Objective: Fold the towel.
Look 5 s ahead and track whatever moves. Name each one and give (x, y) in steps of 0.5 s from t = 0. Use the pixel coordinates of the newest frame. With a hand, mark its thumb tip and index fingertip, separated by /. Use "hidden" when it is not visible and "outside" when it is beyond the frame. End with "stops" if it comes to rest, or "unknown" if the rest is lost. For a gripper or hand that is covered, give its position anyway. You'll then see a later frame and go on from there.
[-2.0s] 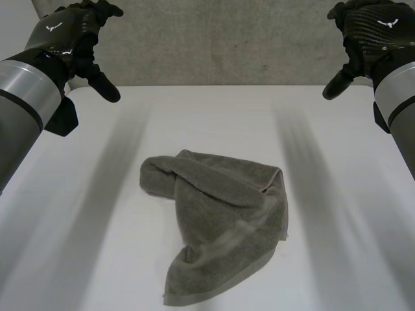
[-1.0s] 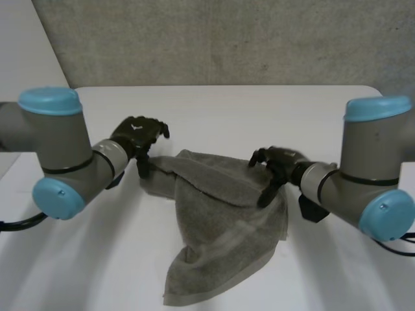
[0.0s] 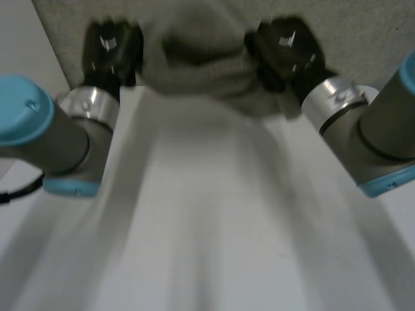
gray towel: (214, 57) (219, 168) (220, 168) (233, 91) (254, 156) (289, 113) (277, 82) (256, 108) (235, 133) (214, 159) (230, 172)
left robot hand: (132, 83)/(140, 69) (140, 165)/(150, 148) (139, 168)/(150, 150) (71, 34)/(88, 10) (133, 76)/(148, 36) (130, 102)/(145, 60) (191, 151)/(197, 84) (187, 149)/(196, 96) (183, 146)/(195, 108) (179, 144)/(194, 121) (167, 152)/(185, 97)
right robot hand: (272, 87)/(252, 55) (263, 191)/(242, 168) (282, 189)/(261, 161) (350, 36)/(337, 6) (307, 62)/(290, 32) (311, 81)/(289, 44) (298, 25)/(282, 0) (292, 51)/(275, 22) (287, 77)/(268, 45) (282, 104)/(261, 67) (329, 133)/(316, 109)

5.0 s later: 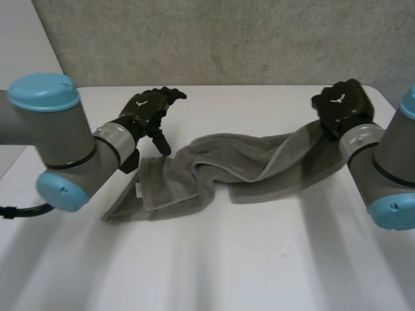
gray towel: (230, 172) (246, 178) (248, 178) (248, 178) (248, 178) (248, 178) (252, 160) (250, 153) (222, 114) (210, 70) (225, 159)
left robot hand: (167, 152)/(185, 97) (167, 199)/(198, 150) (174, 203)/(200, 164) (178, 187)/(196, 162) (181, 180)/(192, 166) (182, 182)/(193, 169) (162, 141)/(172, 128) (122, 103)/(134, 89) (110, 130)/(121, 119) outside (105, 167)/(116, 154)
right robot hand: (329, 133)/(316, 109) (354, 149)/(344, 126) (346, 158)/(336, 135) (344, 163)/(333, 139) (345, 161)/(334, 137) (346, 158)/(336, 135) (363, 118)/(351, 90) (369, 89)/(350, 59) (339, 135)/(313, 114) outside (302, 184)/(283, 150)

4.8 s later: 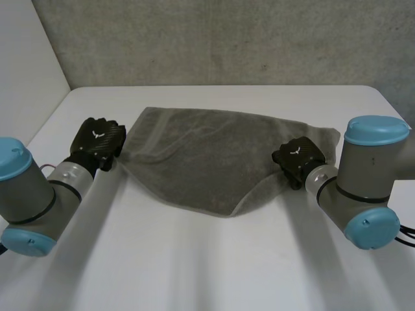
gray towel: (223, 156) (229, 163) (229, 163) (229, 162) (228, 160) (238, 158) (235, 179) (237, 168) (232, 175) stops
left robot hand: (107, 168)/(117, 155) (102, 166)/(113, 152) (101, 167)/(112, 154) (99, 166)/(110, 153) (95, 163)/(106, 151) (62, 174)/(79, 156) (84, 174)/(99, 160) (112, 148)/(122, 138) (128, 158)/(150, 113) (115, 167)/(135, 107) (115, 174)/(135, 113)
right robot hand: (295, 187)/(278, 163) (312, 179)/(290, 131) (318, 188)/(293, 153) (319, 185)/(295, 159) (316, 175)/(296, 153) (386, 153)/(367, 123) (374, 155)/(359, 131) (350, 140)/(338, 118) (343, 146)/(335, 99) (351, 180)/(334, 133) (362, 188)/(348, 157)

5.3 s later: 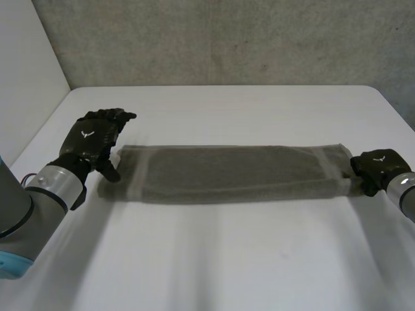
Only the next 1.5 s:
gray towel: (232, 173) (276, 179) (233, 180) (225, 181)
left robot hand: (115, 179)/(135, 116) (113, 176)/(132, 112) (109, 170)/(126, 106) (144, 164)/(168, 101)
right robot hand: (369, 192)/(356, 172) outside (175, 199)/(160, 178) (253, 180)/(230, 129)

